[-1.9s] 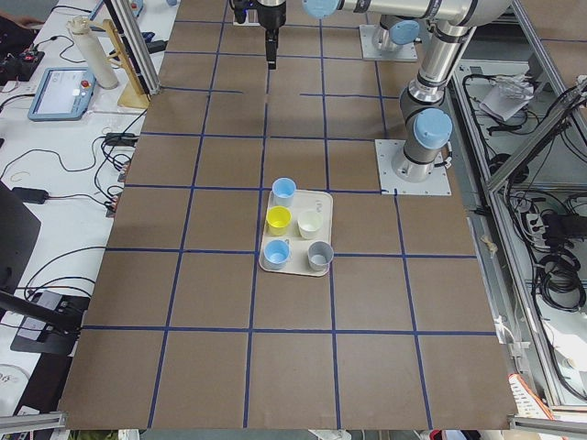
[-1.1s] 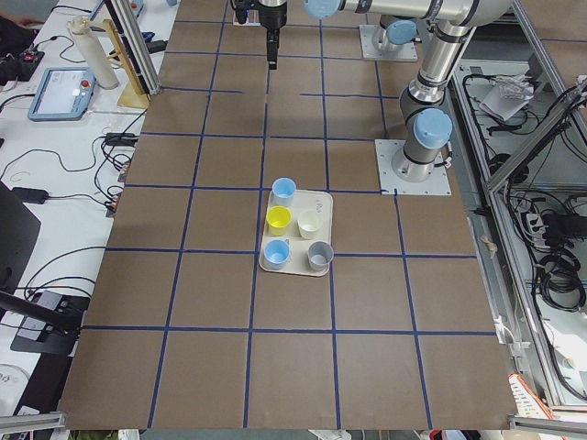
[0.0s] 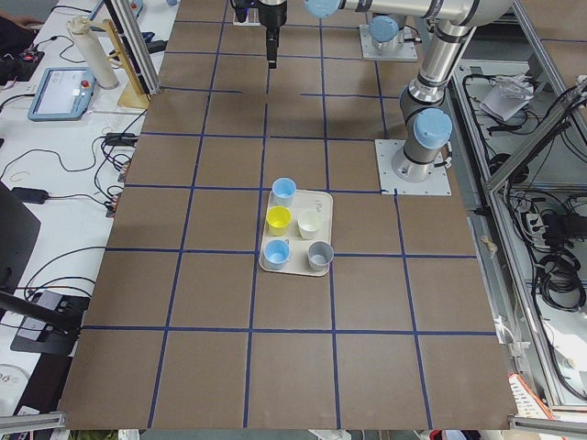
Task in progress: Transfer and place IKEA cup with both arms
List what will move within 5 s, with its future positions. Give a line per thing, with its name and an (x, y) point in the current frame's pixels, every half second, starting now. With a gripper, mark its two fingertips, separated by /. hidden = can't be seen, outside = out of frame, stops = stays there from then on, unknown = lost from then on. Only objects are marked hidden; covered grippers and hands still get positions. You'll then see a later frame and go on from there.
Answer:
robot's left gripper: (273, 68)/(274, 49) (273, 68)/(274, 49) (273, 69)/(274, 49) (274, 69)/(275, 50) (274, 69)/(275, 50) (274, 69)/(275, 50) (274, 68)/(275, 49) (272, 65)/(274, 45) (275, 66)/(275, 43) (282, 71)/(275, 42) (278, 48)/(268, 20)

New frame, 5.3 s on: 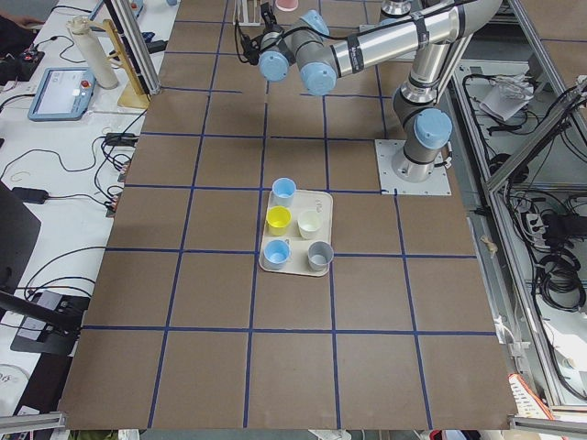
pink cup: (286, 3) (286, 1) (286, 0) (286, 0) (286, 0) (286, 0) (284, 1) (282, 2) (287, 19) (297, 55) (304, 96)
robot's left gripper: (279, 35)/(269, 8) (283, 29)/(274, 5) (284, 23)/(277, 1) (285, 14)/outside (286, 10)/outside (285, 4)/outside outside outside (286, 27)/(286, 25) (300, 74)/(300, 73) (304, 130)/(305, 129)

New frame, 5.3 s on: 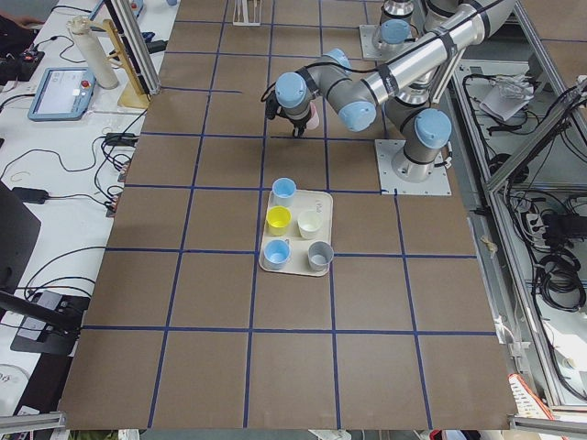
pink cup: (308, 116) (311, 144) (315, 172) (318, 194) stops
robot's left gripper: (307, 151)/(308, 149) (308, 183)/(309, 182) (310, 193)/(311, 192) (312, 201)/(312, 200) (313, 202)/(314, 202) (313, 203)/(315, 201) (310, 207)/(318, 195) (310, 202)/(317, 186) (302, 174)/(309, 155) (294, 119)/(299, 97) (291, 74)/(293, 55)
robot's right gripper: outside (288, 1)/outside outside outside stops

